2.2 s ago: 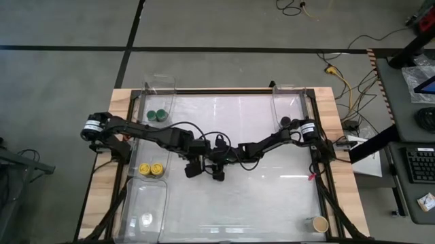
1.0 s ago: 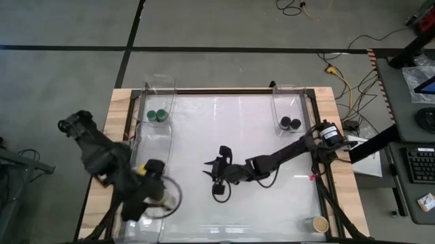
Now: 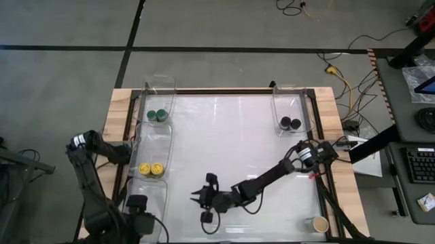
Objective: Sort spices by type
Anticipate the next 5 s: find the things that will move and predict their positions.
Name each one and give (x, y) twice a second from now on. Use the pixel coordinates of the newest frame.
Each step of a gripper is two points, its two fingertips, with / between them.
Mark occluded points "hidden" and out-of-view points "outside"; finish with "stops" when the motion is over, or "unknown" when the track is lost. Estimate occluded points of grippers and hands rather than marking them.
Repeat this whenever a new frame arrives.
robot's left gripper: (145, 219)/(142, 235) (142, 218)/(140, 234) (142, 223)/(140, 239) (142, 227)/(140, 243) (142, 227)/(138, 242) (140, 226)/(137, 241) (140, 226)/(137, 242) (139, 228)/outside (139, 225)/outside (146, 222)/(142, 241) (175, 207)/(175, 226)
robot's right gripper: (191, 198)/(192, 194) (191, 207)/(192, 203) (191, 207)/(191, 203) (191, 207)/(192, 203) (191, 208)/(192, 203) (191, 207)/(192, 203) (191, 208)/(192, 202) (191, 208)/(192, 202) (191, 208)/(192, 202) (189, 204)/(190, 195) (187, 195)/(189, 183)

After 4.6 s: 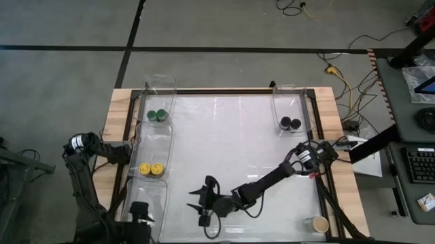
robot's left gripper: (153, 223)/(148, 243) (178, 202)/(179, 221) (189, 192)/(194, 211) (199, 189)/(207, 205) (213, 194)/(222, 211) (231, 202)/(244, 217) (238, 205)/(251, 221) (237, 203)/(250, 218) (236, 198)/(249, 212) (237, 192)/(250, 205) (227, 185)/(239, 197)
robot's right gripper: (188, 203)/(190, 193) (191, 196)/(192, 183) (238, 201)/(241, 185) (273, 221)/(273, 205) (310, 233)/(305, 213) (326, 240)/(316, 219) (328, 235)/(316, 216) (326, 234)/(314, 218) (326, 232)/(316, 218) (330, 232)/(319, 215) (323, 233)/(315, 219)

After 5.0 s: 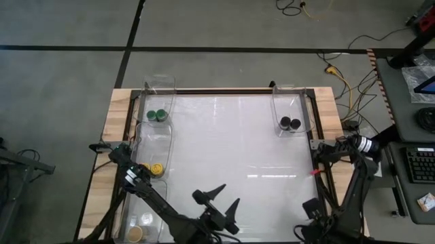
glass spice jar with wooden lid: hidden hidden hidden (251, 182) (249, 182) (248, 183) (246, 183) (244, 185) (238, 185) (233, 187) hidden
robot's left gripper: (227, 185)/(239, 197) (218, 179)/(230, 191) (211, 184)/(220, 197) (190, 197)/(200, 211) (194, 204)/(201, 220) (197, 197)/(205, 212) (204, 178)/(215, 191) (226, 172)/(234, 186) (232, 175)/(239, 190) (231, 183)/(236, 199) (233, 185)/(236, 202)
robot's right gripper: (323, 233)/(315, 219) (274, 210)/(275, 196) (248, 184)/(256, 174) (247, 188)/(257, 179) (240, 186)/(250, 174) (263, 188)/(269, 170) (262, 179)/(271, 165) (255, 180)/(264, 166) (245, 191)/(252, 177) (232, 197)/(239, 182) (232, 200)/(238, 185)

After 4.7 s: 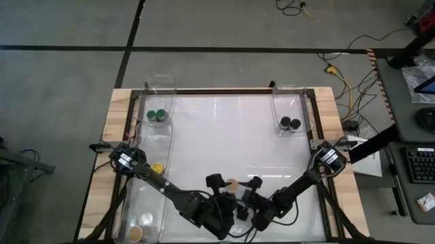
robot's left gripper: (232, 183)/(236, 199) (234, 181)/(238, 197) (235, 175)/(240, 192) (230, 173)/(237, 188) (231, 174)/(238, 189) (229, 174)/(237, 189) (228, 177)/(235, 192) (228, 177)/(235, 191) (227, 175)/(236, 188) stops
robot's right gripper: (230, 198)/(237, 183) (235, 203)/(242, 187) (242, 204)/(248, 188) (246, 206)/(252, 190) stops

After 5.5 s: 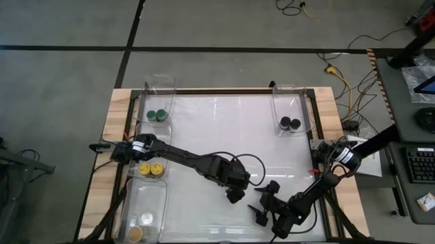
glass spice jar with wooden lid: hidden hidden hidden (150, 213) (152, 222) (152, 231) (151, 233) (150, 233) (150, 233) (149, 233) hidden
robot's left gripper: (228, 176)/(234, 186) (214, 184)/(215, 199) (175, 197)/(175, 213) (150, 203)/(151, 217) (153, 216)/(152, 231) (154, 226)/(153, 242) (153, 225)/(152, 240) (153, 227)/(152, 242) (151, 228)/(150, 243) (149, 225)/(148, 243) (154, 228)/outside
robot's right gripper: (249, 204)/(255, 189) (248, 204)/(255, 189) (243, 206)/(249, 191) (236, 200)/(244, 186) (234, 197)/(243, 184) (234, 197)/(243, 184) (234, 198)/(243, 185) (234, 198)/(243, 186) (233, 200)/(242, 188) stops

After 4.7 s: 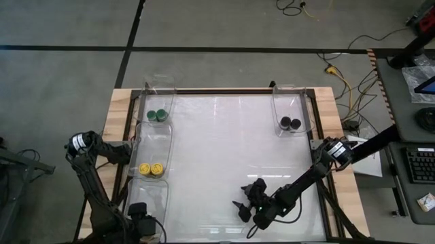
robot's left gripper: (148, 226)/outside (162, 222)/(159, 242) (188, 192)/(185, 210) (208, 163)/(206, 179) (197, 157)/(196, 172) (176, 127)/(179, 141) (171, 119)/(178, 131) (172, 130)/(174, 144) (173, 142)/(171, 156) stops
robot's right gripper: (233, 201)/(241, 188) (227, 205)/(233, 190) (219, 198)/(225, 182) (221, 176)/(227, 161) (226, 159)/(232, 144) (250, 143)/(256, 128) (260, 152)/(263, 137) (276, 164)/(272, 146) (277, 161)/(273, 145) (283, 169)/(275, 153) (279, 166)/(273, 148)

